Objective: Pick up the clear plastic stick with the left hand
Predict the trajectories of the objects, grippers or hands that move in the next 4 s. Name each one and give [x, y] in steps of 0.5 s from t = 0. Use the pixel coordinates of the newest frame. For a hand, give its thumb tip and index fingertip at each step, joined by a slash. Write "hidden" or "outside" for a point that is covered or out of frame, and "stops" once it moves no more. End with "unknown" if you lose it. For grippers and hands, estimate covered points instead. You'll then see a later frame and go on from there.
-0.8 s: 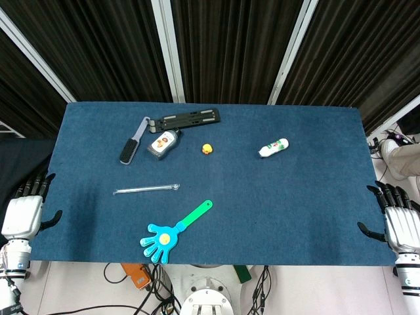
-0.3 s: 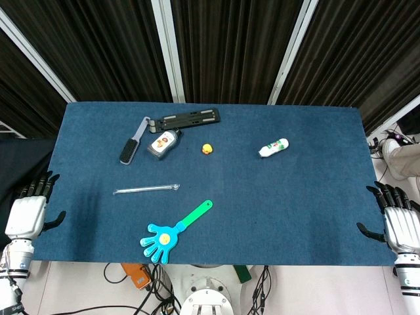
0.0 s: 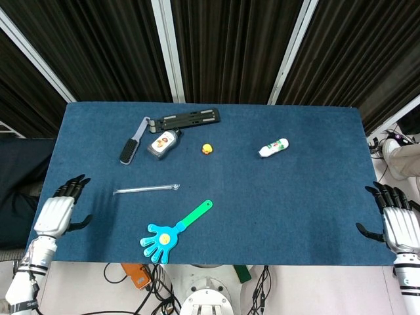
clear plastic stick: [146, 189] [146, 189] [146, 189] [146, 189] [146, 189] [146, 189] [143, 184] [141, 180] [148, 182]
left robot hand: [91, 215]/[90, 179] [135, 207]/[141, 175] [145, 195]/[150, 175] [142, 194]/[146, 180] [142, 194]/[145, 182] [142, 192]/[144, 186] [140, 186]/[141, 181] [138, 182]/[140, 177] [143, 182]/[145, 177]

